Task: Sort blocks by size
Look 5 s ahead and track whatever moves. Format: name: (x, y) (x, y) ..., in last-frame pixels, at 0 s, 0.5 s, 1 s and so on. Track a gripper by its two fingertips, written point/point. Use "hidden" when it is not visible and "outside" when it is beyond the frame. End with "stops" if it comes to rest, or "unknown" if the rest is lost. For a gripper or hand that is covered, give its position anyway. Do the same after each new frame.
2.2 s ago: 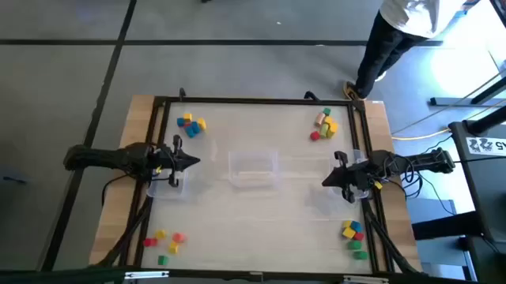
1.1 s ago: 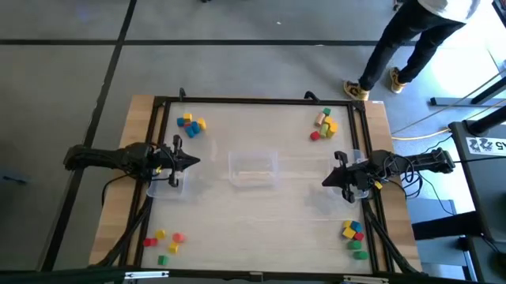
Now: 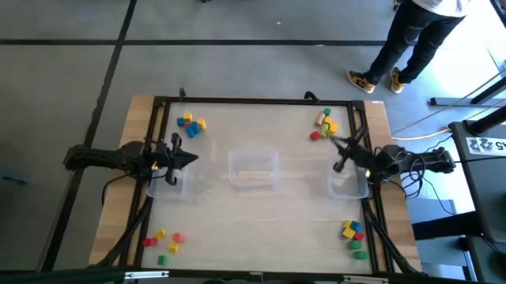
clear plastic container: (349, 174) (348, 174) (347, 174) (345, 174) (345, 174) (345, 174) (344, 174) (344, 174) (340, 169) stops
robot's right gripper: (329, 135)/(329, 134) (342, 116)/(343, 116) (324, 112)/(324, 111) (314, 122)/(314, 121) (313, 135)/(314, 128) (314, 138)/(316, 130) (315, 139)/(315, 130) (315, 140)/(315, 132) (319, 143)/(318, 134) (319, 141)/(318, 135) (319, 134)/(319, 128)

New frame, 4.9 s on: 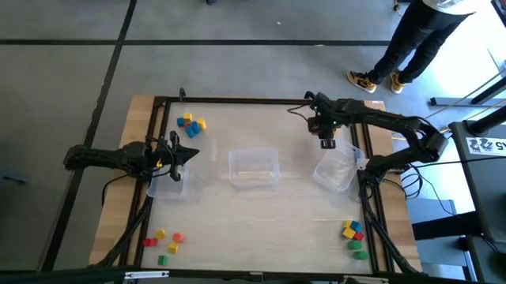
red cube: hidden hidden (327, 159) hidden (332, 178) (334, 180) (341, 187) stops
robot's right gripper: (319, 134)/(318, 128) (326, 148)/(326, 142) (335, 174)/(335, 167) (337, 178)/(338, 169) (326, 168)/(328, 154) (313, 160)/(316, 147) (323, 170)/(324, 158) (316, 149)/(317, 136) (319, 120)/(323, 108) (324, 113)/(329, 103) (326, 114)/(331, 104)

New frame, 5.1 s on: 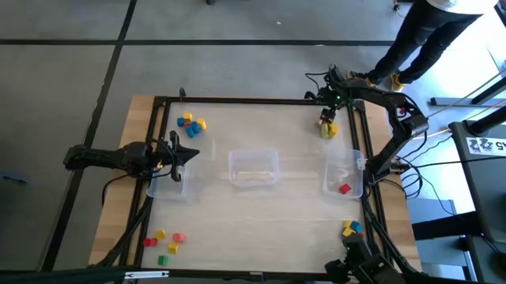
robot's right gripper: (326, 114)/(331, 104) (325, 116)/(330, 106) (325, 114)/(327, 108) (326, 113)/(329, 108) (330, 126)/(332, 119) (336, 157)/(337, 150) (339, 167)/(341, 158) (334, 162)/(336, 149) (327, 139)/(332, 126) (328, 128)/(333, 116) (330, 121)/(335, 109)

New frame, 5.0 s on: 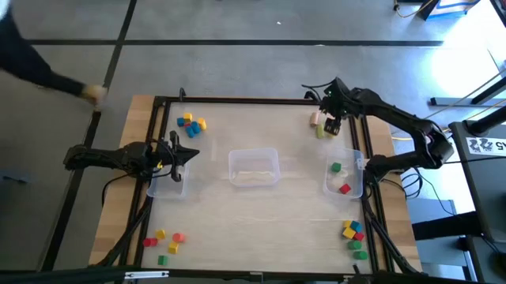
robot's right gripper: (330, 121)/(335, 109) (334, 118)/(339, 107) (332, 118)/(338, 108) (331, 122)/(336, 112) (329, 122)/(335, 112) (329, 123)/(334, 113) (329, 124)/(335, 114) (329, 127)/(336, 118) (329, 127)/(334, 119) (329, 124)/(332, 120) (335, 121)/(339, 116)

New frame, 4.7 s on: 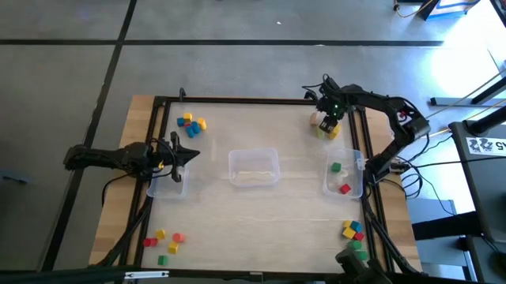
robot's right gripper: (330, 123)/(333, 118) (337, 121)/(341, 116) (338, 132)/(341, 127) (336, 147)/(338, 141) (335, 158)/(336, 152) (334, 163)/(336, 156) (339, 168)/(341, 161) (341, 171)/(343, 164) (338, 172)/(342, 159) (328, 143)/(333, 130) (329, 122)/(334, 110)

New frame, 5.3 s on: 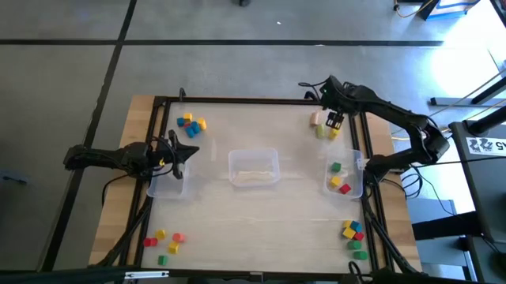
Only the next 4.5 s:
robot's right gripper: (336, 113)/(341, 101) (335, 118)/(341, 107) (336, 125)/(341, 115) (335, 131)/(339, 120) (333, 132)/(338, 122) (334, 130)/(338, 122) (329, 134)/(332, 127) (335, 139)/(336, 132) (337, 138)/(337, 133) (328, 129)/(329, 123)

